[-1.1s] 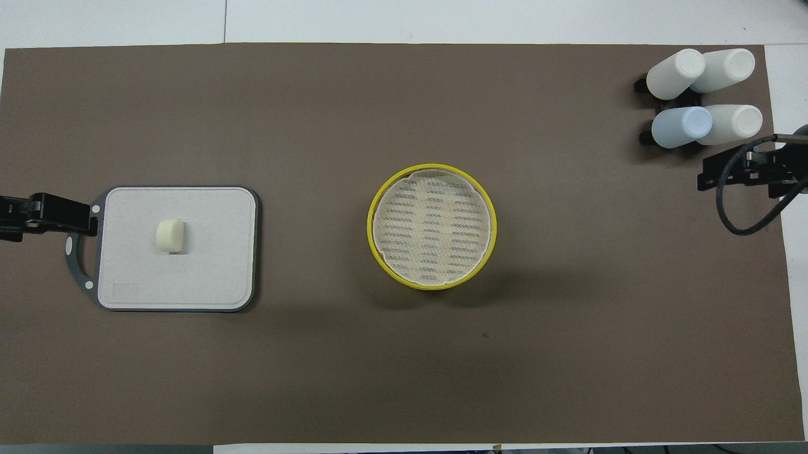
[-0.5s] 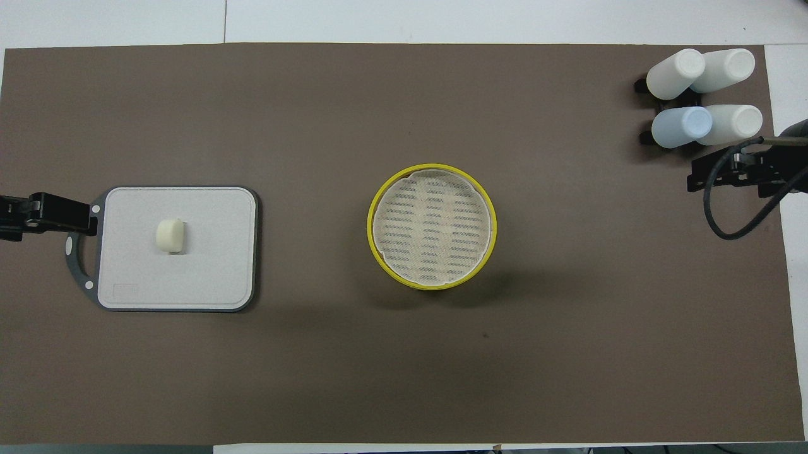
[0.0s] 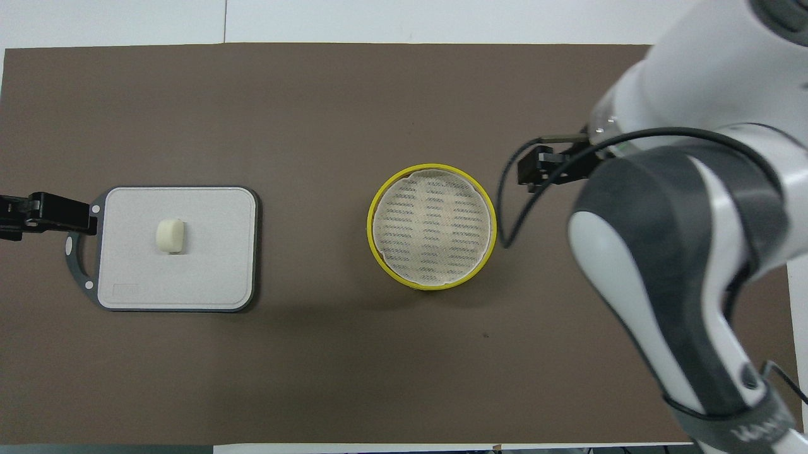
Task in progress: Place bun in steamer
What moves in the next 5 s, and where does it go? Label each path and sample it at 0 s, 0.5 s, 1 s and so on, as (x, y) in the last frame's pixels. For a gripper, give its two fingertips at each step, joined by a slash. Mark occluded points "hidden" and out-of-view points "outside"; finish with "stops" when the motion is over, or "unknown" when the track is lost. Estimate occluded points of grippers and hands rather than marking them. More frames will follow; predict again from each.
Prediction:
small white bun: (170, 236) (170, 236) (170, 236) (170, 236) (167, 231) (192, 213) (251, 198) (313, 201) hidden (414, 224) (414, 224)
yellow-rimmed woven steamer lid: (432, 226) (432, 226) (432, 226) (432, 226) (432, 226) (478, 207) (562, 175) (636, 153) (642, 151) (633, 155) (514, 183)
robot's left gripper: (87, 225)/(17, 231) (121, 219)/(62, 225) (175, 233)/(129, 237) (186, 234)/(145, 236) (173, 234)/(165, 234) (170, 208)/(162, 208) (254, 184)/(244, 187) (390, 211)/(378, 215) (418, 221)/(401, 227) (402, 199)/(357, 217) (222, 178)/(163, 196)
robot's right gripper: (591, 183)/(526, 183) (427, 200)/(371, 197) (380, 220)/(330, 219) (386, 231)/(344, 231) (379, 235)/(359, 235) (378, 233)/(374, 233) (505, 176)/(499, 177) (571, 168)/(566, 169) (578, 169)/(573, 170) (551, 167)/(546, 167) (424, 207)/(419, 207)

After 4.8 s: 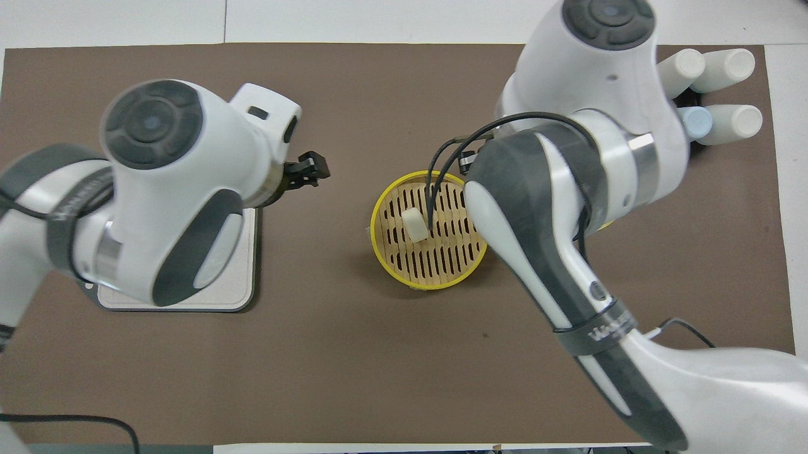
yellow-rimmed woven steamer lid: (561, 164) (458, 206) (428, 217) (433, 225) stops
robot's left gripper: (311, 178)/(258, 198) (141, 191)/(78, 206) (111, 221)/(43, 231) (115, 221)/(48, 232) (129, 217)/(65, 226) (121, 213)/(55, 223) stops
robot's right gripper: (491, 179)/(486, 180) (378, 217)/(373, 218) (371, 229)/(367, 229) (373, 235)/(368, 235) (379, 236)/(367, 238) (417, 212)/(367, 216) (596, 157)/(537, 157) (707, 188)/(640, 186) (713, 218)/(648, 216) (729, 215)/(663, 215) (727, 196)/(661, 197)

